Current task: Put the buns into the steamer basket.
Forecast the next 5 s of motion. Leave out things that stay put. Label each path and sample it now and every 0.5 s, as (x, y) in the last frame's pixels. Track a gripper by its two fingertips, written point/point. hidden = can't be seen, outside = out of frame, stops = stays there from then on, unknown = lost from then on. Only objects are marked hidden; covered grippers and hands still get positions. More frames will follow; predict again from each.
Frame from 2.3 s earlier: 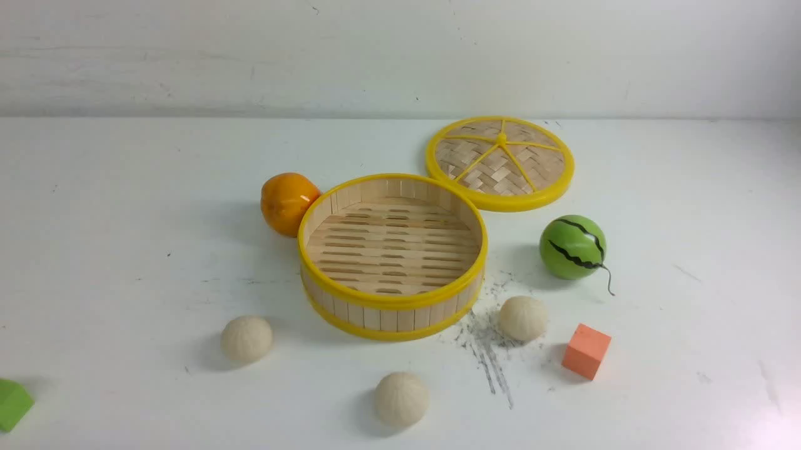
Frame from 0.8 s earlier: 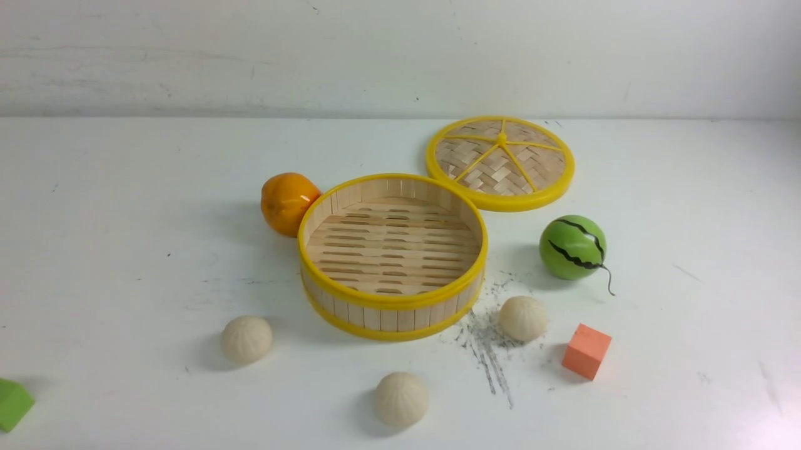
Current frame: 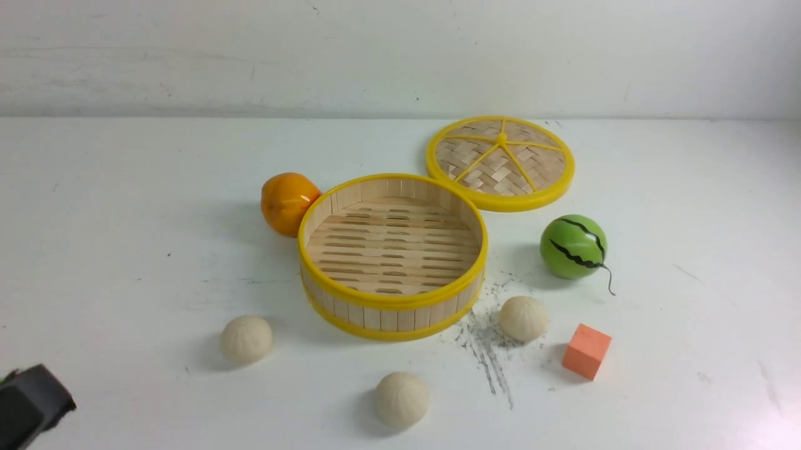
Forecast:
white bun: (247, 339) (247, 339) (247, 339) (247, 339) (253, 300) (364, 210) (347, 246) (348, 246) hidden hidden hidden
white bun: (400, 399) (400, 399) (400, 399) (400, 399) (400, 399) (400, 399) (400, 399) (400, 399) (399, 401) (407, 352) (423, 269)
robot's left gripper: (46, 393)/(48, 387) outside (188, 294)/(227, 301) (243, 312)/(287, 320) (268, 285)/(269, 286) (378, 193)/(379, 194) (352, 232)/(379, 237) (330, 162)/(385, 167) (352, 343)/(408, 364) (381, 391)/(430, 417) (425, 341)/(429, 342)

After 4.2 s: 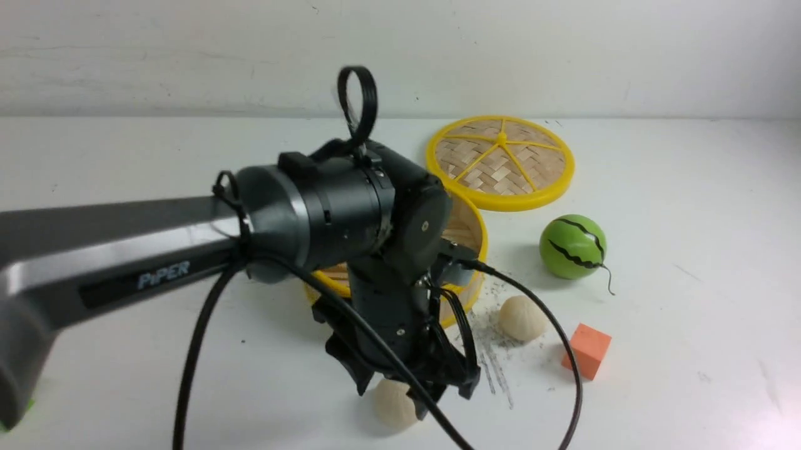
white bun: (398, 401) (413, 319) (429, 236) (400, 255) (390, 262) stops
robot's left gripper: (383, 383)/(437, 408) (386, 390)/(428, 411) (447, 236)/(448, 236) (399, 258)/(420, 263) (360, 174)/(419, 184) (244, 86)/(305, 88) (87, 311)/(109, 316) outside (49, 362)/(68, 371) (42, 435)/(62, 445) (26, 434)/(49, 444)
robot's right gripper: outside outside outside outside outside outside outside outside outside outside (739, 303)/(739, 301)

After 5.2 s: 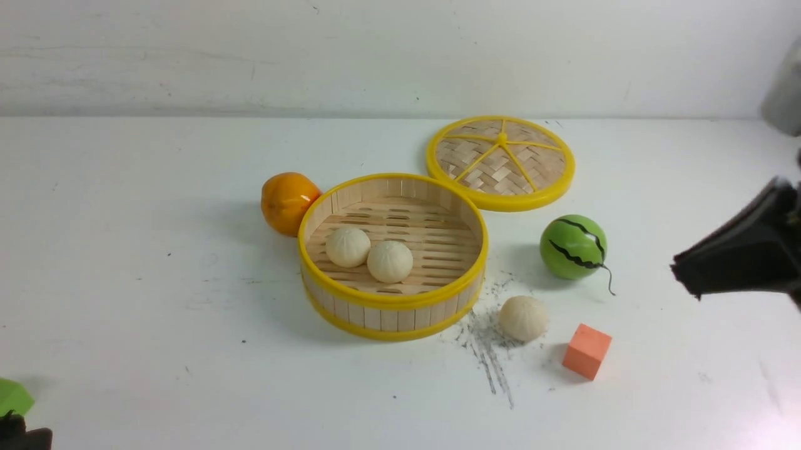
white bun: (523, 318) (523, 318) (525, 320) (526, 319) (450, 226) (433, 238) (429, 255) stops
robot's left gripper: (26, 434)/(49, 445) (25, 434)/(50, 445) (25, 436)/(50, 448) outside (38, 447)/outside (37, 449)/outside (35, 449)/outside (35, 449)/outside stops
robot's right gripper: (679, 271)/(679, 270) (561, 319)/(564, 313) (491, 325)/(520, 302) (506, 321)/(513, 316) (443, 208)/(445, 206) (421, 252)/(439, 241) (430, 148)/(467, 128) (588, 31)/(588, 31) outside outside outside

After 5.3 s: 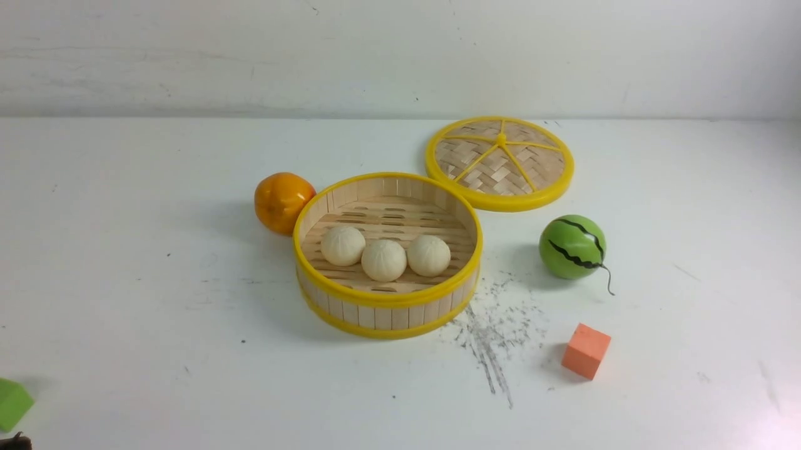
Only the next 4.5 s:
robot's left gripper: outside outside outside outside (70, 431)/(86, 440) outside outside stops

